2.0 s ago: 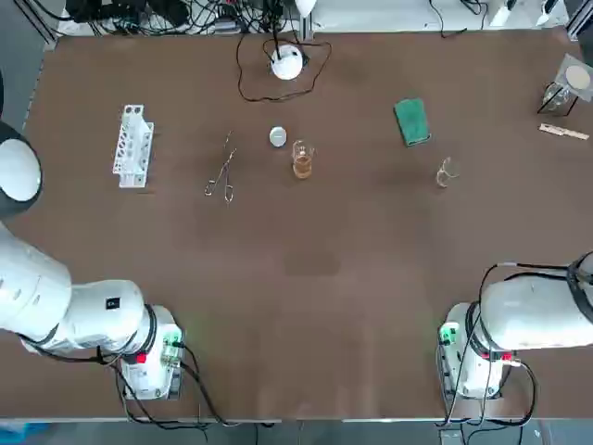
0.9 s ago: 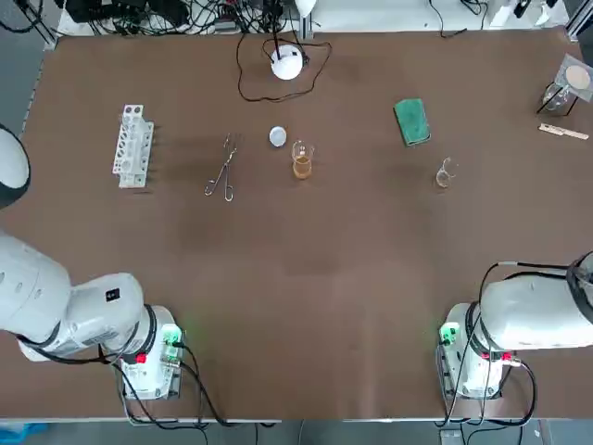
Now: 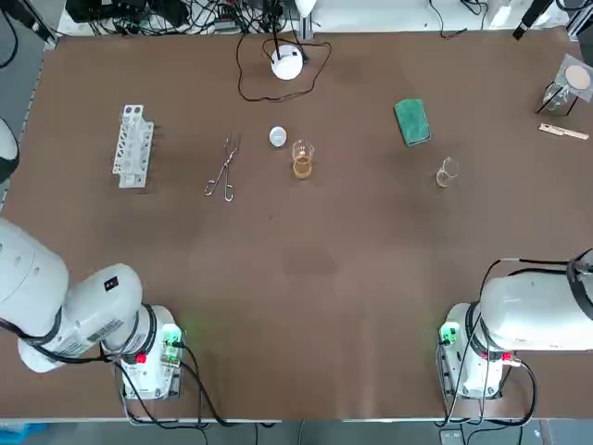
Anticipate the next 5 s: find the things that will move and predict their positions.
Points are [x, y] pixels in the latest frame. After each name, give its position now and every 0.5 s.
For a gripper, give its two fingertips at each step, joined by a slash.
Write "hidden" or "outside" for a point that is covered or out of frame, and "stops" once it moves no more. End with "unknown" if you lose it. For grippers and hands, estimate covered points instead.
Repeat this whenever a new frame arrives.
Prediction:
left gripper: [54, 37]/[50, 43] [49, 57]/[48, 76] [69, 78]/[66, 102] [97, 92]/[94, 119] [117, 103]/[112, 131] [126, 110]/[122, 138] [132, 119]/[128, 143] [133, 122]/[130, 141] [133, 124]/[130, 140] [133, 125]/[131, 138] [133, 126]/[132, 135]
right gripper: [515, 37]/[520, 35] [522, 35]/[519, 63] [498, 73]/[503, 102] [478, 108]/[485, 136] [465, 132]/[473, 161] [461, 147]/[465, 176] [457, 153]/[462, 181] [456, 152]/[462, 181] [454, 158]/[458, 187] [452, 160]/[455, 190] [448, 159]/[453, 189]

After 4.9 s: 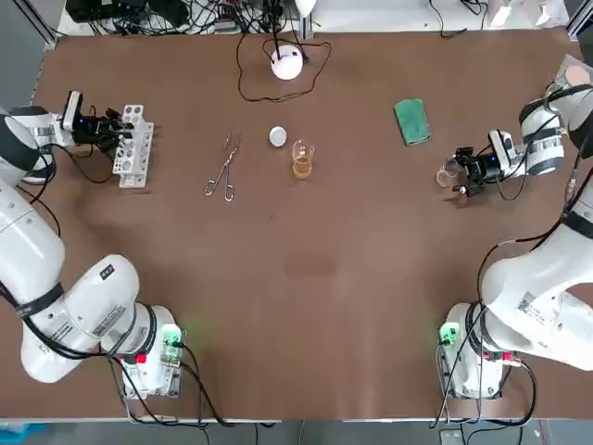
clear glass test tube: [129, 129] [131, 129] [131, 129] [130, 127] [129, 125] [128, 123] [127, 121] [127, 120] [125, 118] [124, 117] [122, 112]
left gripper: [133, 126]/[132, 135] [132, 125]/[132, 133] [132, 124]/[132, 132] [131, 121]/[130, 128] [129, 118]/[128, 125] [128, 116]/[127, 124] [127, 115]/[125, 122] [127, 113]/[125, 121] [124, 110]/[123, 117] [122, 107]/[120, 114] [120, 102]/[118, 110]
right gripper: [449, 159]/[453, 189] [444, 159]/[450, 188] [442, 159]/[448, 188] [439, 159]/[447, 187] [435, 158]/[444, 186] [434, 160]/[442, 188] [433, 164]/[440, 188] [433, 166]/[439, 185] [435, 164]/[440, 182] [437, 163]/[440, 179] [435, 160]/[437, 176]

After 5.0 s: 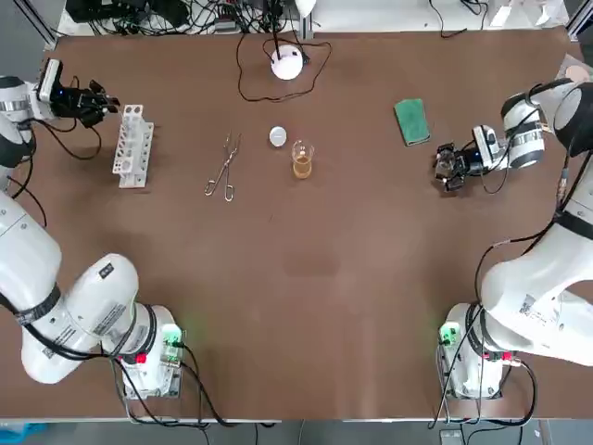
clear glass test tube: [122, 112] [121, 108] [132, 101] [160, 105] [192, 100] [224, 95] [247, 103] [253, 110] [258, 124] [265, 134] [268, 138]
small clear glass beaker: [444, 165] [433, 155] [420, 144] [396, 141] [384, 139] [372, 137] [367, 133] [363, 135] stops
left gripper: [120, 102]/[118, 110] [118, 97]/[116, 106] [130, 86]/[128, 95] [162, 90]/[158, 98] [196, 85]/[193, 94] [231, 80]/[227, 89] [256, 89]/[252, 98] [263, 99]/[259, 108] [268, 115]/[264, 123] [275, 126]/[272, 133] [279, 132]/[276, 139]
right gripper: [435, 160]/[437, 176] [423, 151]/[426, 167] [410, 142]/[413, 158] [385, 140]/[388, 154] [373, 139]/[375, 152] [360, 137]/[362, 150] [357, 133]/[359, 147] [354, 134]/[355, 148] stops

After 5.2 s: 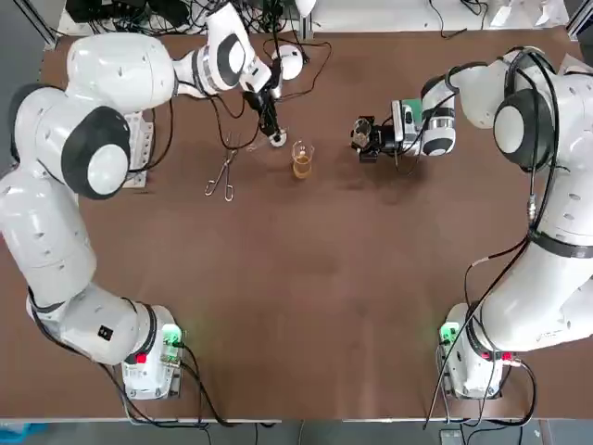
clear glass test tube: [269, 139] [271, 141] [274, 146] [275, 147] [275, 147] [276, 146] [278, 145] stops
left gripper: [280, 133]/[277, 141] [280, 136]/[278, 144] [284, 141]/[283, 148] stops

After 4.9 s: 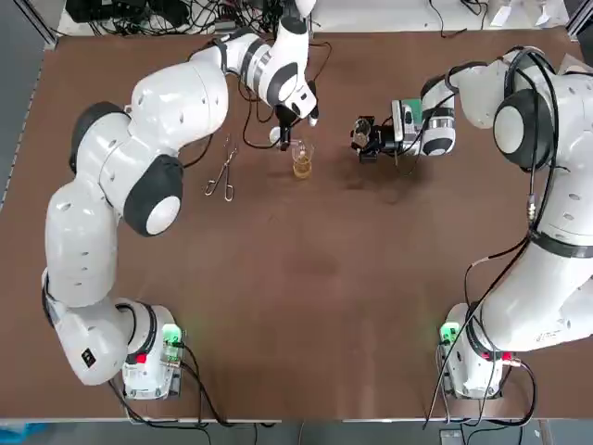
clear glass test tube: [281, 142] [281, 142] [281, 142] [282, 142] [276, 125] [252, 91] [208, 62] [164, 63] [133, 80] [114, 87] [113, 95]
small clear glass beaker: [360, 133] [360, 133] [360, 133] [360, 133] [360, 133] [360, 133] [356, 131] [333, 121] [316, 127] [304, 135] [299, 142]
left gripper: [285, 144]/[284, 150] [286, 144]/[284, 150] [287, 144]/[285, 150] [287, 144]/[285, 150] [284, 122]/[282, 130] [260, 83]/[258, 89] [222, 51]/[219, 58] [176, 47]/[172, 55] [140, 66]/[137, 75] [117, 74]/[113, 83] [112, 82]/[111, 91]
right gripper: [351, 133]/[353, 146] [351, 133]/[353, 146] [351, 133]/[353, 146] [351, 133]/[353, 146] [351, 133]/[353, 146] [351, 133]/[353, 146] [347, 130]/[347, 144] [323, 121]/[323, 134] [307, 127]/[306, 140] [297, 135]/[294, 147] [292, 143]/[289, 154]

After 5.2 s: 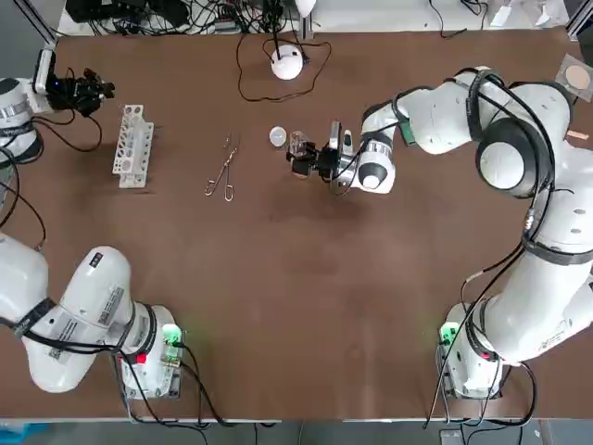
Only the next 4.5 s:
clear glass test tube: [116, 100] [117, 107] [117, 114] [121, 117] [125, 120] [128, 124] [129, 128] [131, 130] stops
left gripper: [114, 87]/[113, 95] [115, 95]/[113, 104] [116, 103]/[114, 112] [119, 107]/[118, 115] [123, 109]/[122, 118] [126, 115]/[125, 123] [128, 119]/[127, 127] [130, 121]/[129, 129] stops
right gripper: [291, 146]/[287, 157] [290, 148]/[285, 159] [289, 150]/[283, 161] [290, 148]/[283, 158] [291, 145]/[283, 155] [292, 144]/[283, 153] [293, 143]/[284, 152] [293, 141]/[284, 150] [294, 139]/[285, 147] [295, 137]/[285, 143]

